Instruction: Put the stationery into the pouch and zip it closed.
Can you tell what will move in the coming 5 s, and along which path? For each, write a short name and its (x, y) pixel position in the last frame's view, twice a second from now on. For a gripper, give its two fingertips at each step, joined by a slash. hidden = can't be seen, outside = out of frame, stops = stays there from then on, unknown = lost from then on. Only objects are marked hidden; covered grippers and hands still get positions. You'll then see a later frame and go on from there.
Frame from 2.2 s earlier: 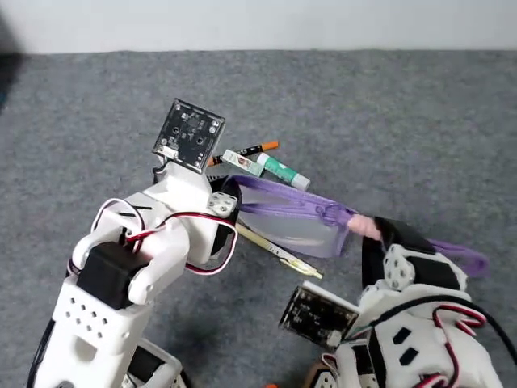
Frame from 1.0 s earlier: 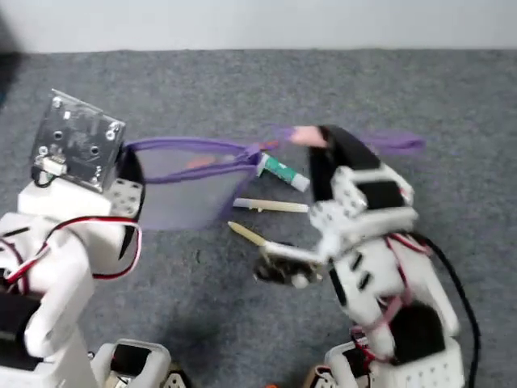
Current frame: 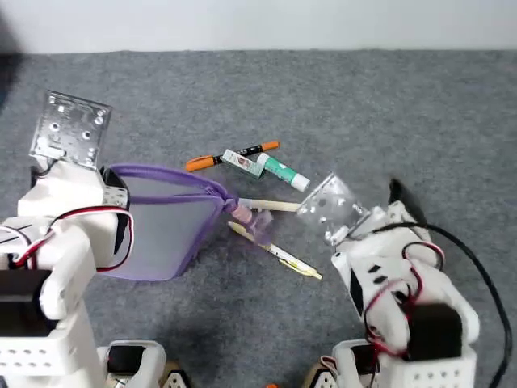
purple mesh zipper pouch: (158, 220) (151, 208) (142, 205) (132, 209) stops
yellow click pen: (275, 251) (275, 251) (275, 251) (275, 251) (275, 251) (276, 260) (293, 269) (292, 249) (238, 162) (174, 115) (150, 168)
left gripper: (109, 169)/(103, 167) (111, 161)/(105, 160) (100, 163)/(93, 162) (80, 172)/(72, 171) (75, 173)/(67, 172) stops
right gripper: (364, 212)/(394, 179) (338, 215)/(367, 193) (301, 223)/(329, 205) (258, 233)/(284, 217) (254, 249)/(278, 231) (263, 258)/(272, 248) (276, 263)/(285, 254) (280, 235)/(291, 229) (236, 146)/(250, 146) (175, 103)/(189, 103) (152, 150)/(173, 147)

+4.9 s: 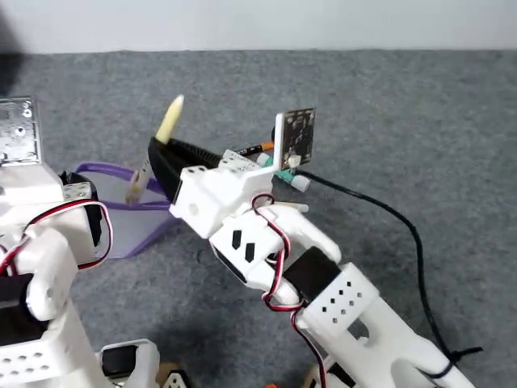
yellow click pen: (155, 150) (128, 238) stops
green and white glue stick: (284, 171) (284, 171) (284, 171) (284, 171) (284, 171) hidden hidden hidden (285, 171) (235, 158) (186, 121)
right gripper: (153, 139)/(168, 140) (149, 192)/(195, 175) (238, 204)/(273, 190) (279, 188)/(311, 174) (277, 183)/(304, 163) (275, 181)/(296, 160) (276, 172)/(289, 161) (277, 163)/(291, 154) (272, 162)/(288, 154) (218, 144)/(242, 141) (168, 92)/(199, 96)

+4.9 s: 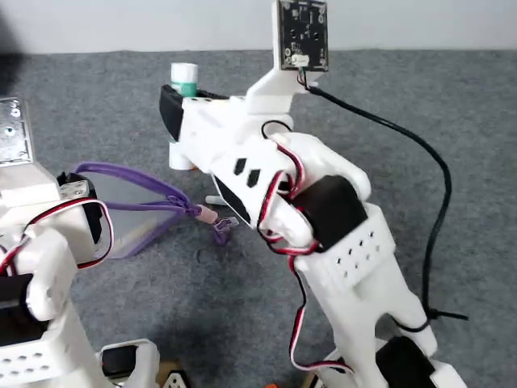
green and white glue stick: (183, 116) (197, 137) (151, 150) (134, 159) (120, 204) (115, 232) stops
cream pen with pale blue cap: (257, 205) (257, 205) (257, 205) (257, 205) (257, 205) (257, 205) (257, 205) (257, 205) (257, 205) (250, 209) (241, 203)
right gripper: (165, 87)/(196, 91) (181, 108)/(211, 112) (132, 137)/(162, 132) (114, 147)/(143, 141) (120, 177)/(157, 160) (165, 202)/(205, 180) (226, 214)/(260, 197) (236, 211)/(263, 192) (236, 210)/(255, 191) (238, 209)/(246, 198) (229, 193)/(239, 187)

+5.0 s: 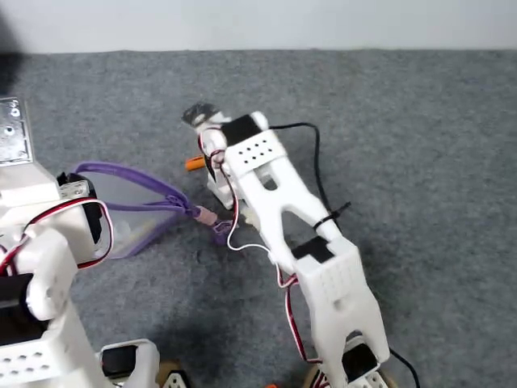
cream pen with pale blue cap: (241, 203) (240, 182) (229, 155) (218, 128) (187, 97) (144, 139) (135, 219) stops
right gripper: (229, 193)/(239, 187) (222, 158)/(233, 154) (216, 131)/(232, 129) (210, 104)/(230, 104) (182, 74)/(203, 75) (136, 120)/(154, 118) (151, 150)/(189, 140) (239, 166)/(271, 154) (237, 171)/(260, 151) (233, 168)/(249, 153) (227, 157)/(241, 148)

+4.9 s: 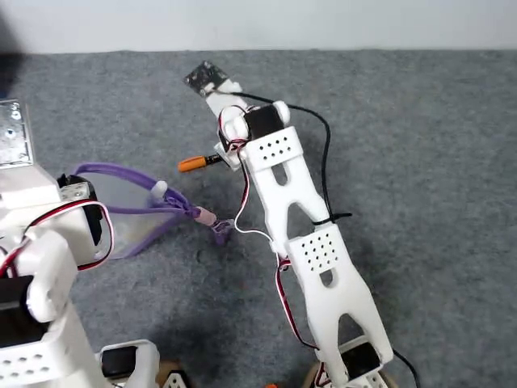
white and mint eraser: hidden (218, 150) (197, 150) (170, 169) (149, 168) (132, 156) (138, 162) hidden hidden (330, 327) (330, 327)
right gripper: (231, 159)/(245, 150) (210, 150)/(226, 142) (182, 145)/(205, 140) (153, 169)/(179, 162) (131, 166)/(158, 162) (116, 150)/(141, 149) (122, 160)/(158, 153) (121, 178)/(151, 170) (107, 194)/(113, 190) (225, 207)/(236, 200) (280, 259)/(298, 252)

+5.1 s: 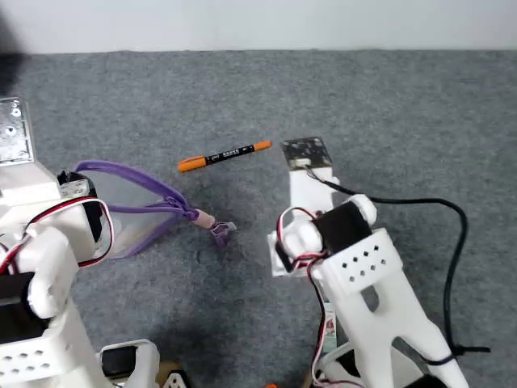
white and mint eraser: (330, 327) (330, 327) (330, 327) (330, 327) (317, 316) (256, 259) (182, 191) (137, 160) (136, 185) (136, 210) (136, 210)
right gripper: (291, 269)/(310, 263) (307, 300)/(336, 292) (312, 310)/(339, 302) (313, 318)/(338, 311) (307, 307)/(325, 302) (246, 247)/(265, 242) (172, 174)/(194, 169) (141, 128)/(162, 123) (174, 122)/(188, 117) (208, 116)/(215, 112) (214, 140)/(226, 129)

